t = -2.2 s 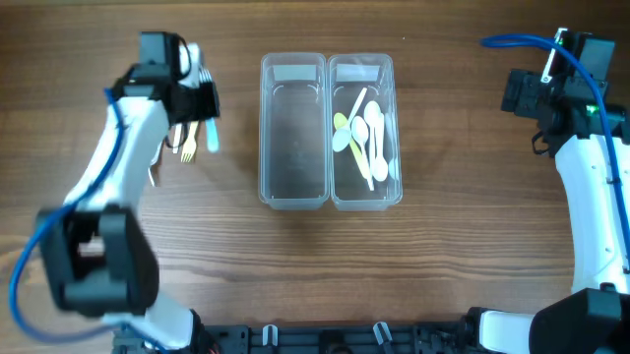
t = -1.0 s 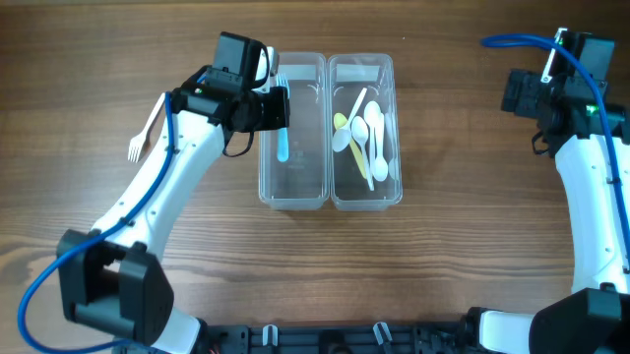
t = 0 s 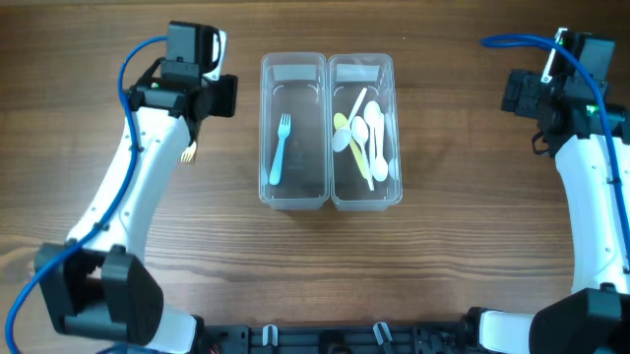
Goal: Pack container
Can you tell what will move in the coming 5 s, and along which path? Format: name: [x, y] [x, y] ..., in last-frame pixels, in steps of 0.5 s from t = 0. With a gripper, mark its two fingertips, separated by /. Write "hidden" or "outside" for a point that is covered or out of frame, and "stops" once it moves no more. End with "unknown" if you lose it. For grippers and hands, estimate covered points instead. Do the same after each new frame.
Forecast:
yellow plastic fork: [193, 129] [193, 129] [195, 129] [201, 131] [221, 97] [277, 98] [304, 131] [301, 148] stops
robot's left gripper: [196, 87]/[227, 91] [181, 120]/[208, 120] [191, 128]/[211, 128] [202, 130]/[203, 130] [206, 93]/[207, 93] [298, 106]/[299, 106] [295, 103]/[323, 102] [198, 95]/[223, 83] [168, 102]/[192, 97] [171, 111]/[193, 108] [178, 113]/[192, 112]

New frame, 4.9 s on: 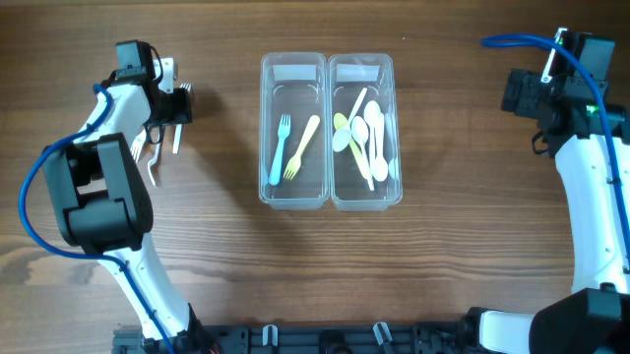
white plastic fork: [181, 118] [203, 115] [231, 103] [259, 90] [304, 136] [296, 150] stops
robot's left gripper: [174, 114]/[193, 112] [203, 114]/[208, 114] [206, 117]/[206, 117] [264, 91]/[264, 91] [286, 115]/[316, 114] [179, 98]/[214, 86] [111, 103]/[141, 88] [141, 139]/[166, 132] [151, 146]/[174, 142] [155, 147]/[174, 145] [165, 148]/[165, 147]

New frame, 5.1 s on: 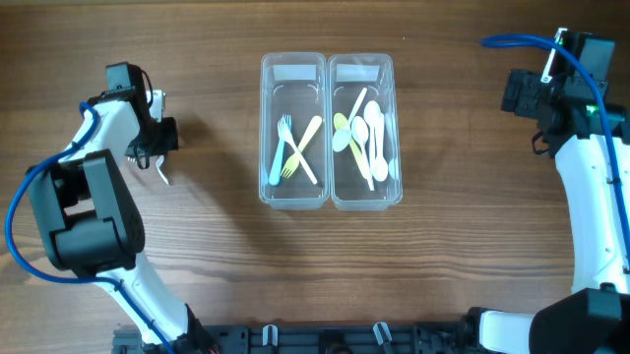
white plastic fork: [159, 148] [179, 142] [216, 118] [264, 117] [304, 149] [316, 165] stops
white plastic fork: [146, 129] hidden hidden [146, 129] [146, 129] [146, 129] [146, 129] [146, 129] [153, 125] [164, 118] [216, 88]
robot's left gripper: [165, 148]/[165, 148] [180, 141]/[180, 141] [212, 114]/[212, 114] [278, 115]/[278, 115] [286, 110]/[305, 110] [187, 82]/[209, 82] [114, 120]/[135, 117] [138, 119]/[162, 121] [157, 127]/[164, 129] [172, 127]/[172, 127] [231, 84]/[231, 84]

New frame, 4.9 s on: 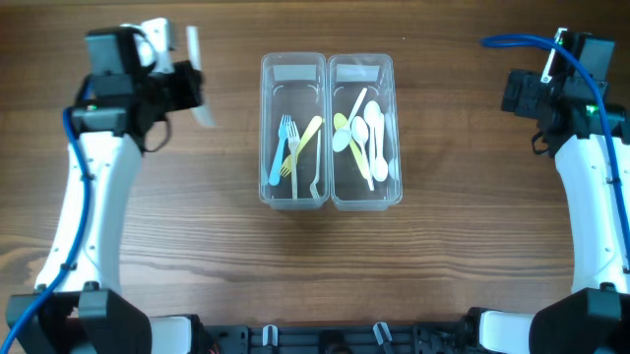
white plastic fork: [197, 79] [294, 125] [298, 147] stops
robot's left gripper: [199, 77]/[199, 76] [295, 122]/[296, 122] [281, 104]/[315, 100] [134, 69]/[176, 46] [116, 75]/[157, 49] stops
robot's right gripper: [520, 85]/[579, 93] [520, 85]/[579, 93] [520, 85]/[579, 93] [520, 85]/[579, 93] [520, 85]/[579, 93] [520, 85]/[579, 93] [577, 73]/outside outside [507, 180]/[577, 181] [472, 173]/[531, 169] [458, 174]/[510, 173]

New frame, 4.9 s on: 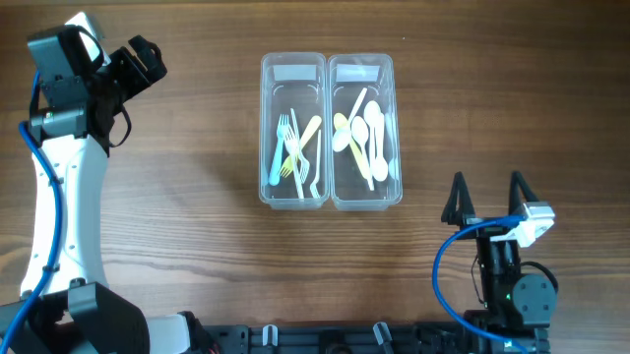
robot's left gripper: [116, 76]/[157, 50] [116, 76]/[157, 50] [116, 76]/[157, 50] [116, 76]/[157, 50] [114, 74]/[156, 48] [34, 83]/[108, 70] [81, 165]/[153, 170] [149, 177]/[202, 177] [167, 184]/[214, 182] [174, 186]/[221, 186] [180, 184]/[229, 189]

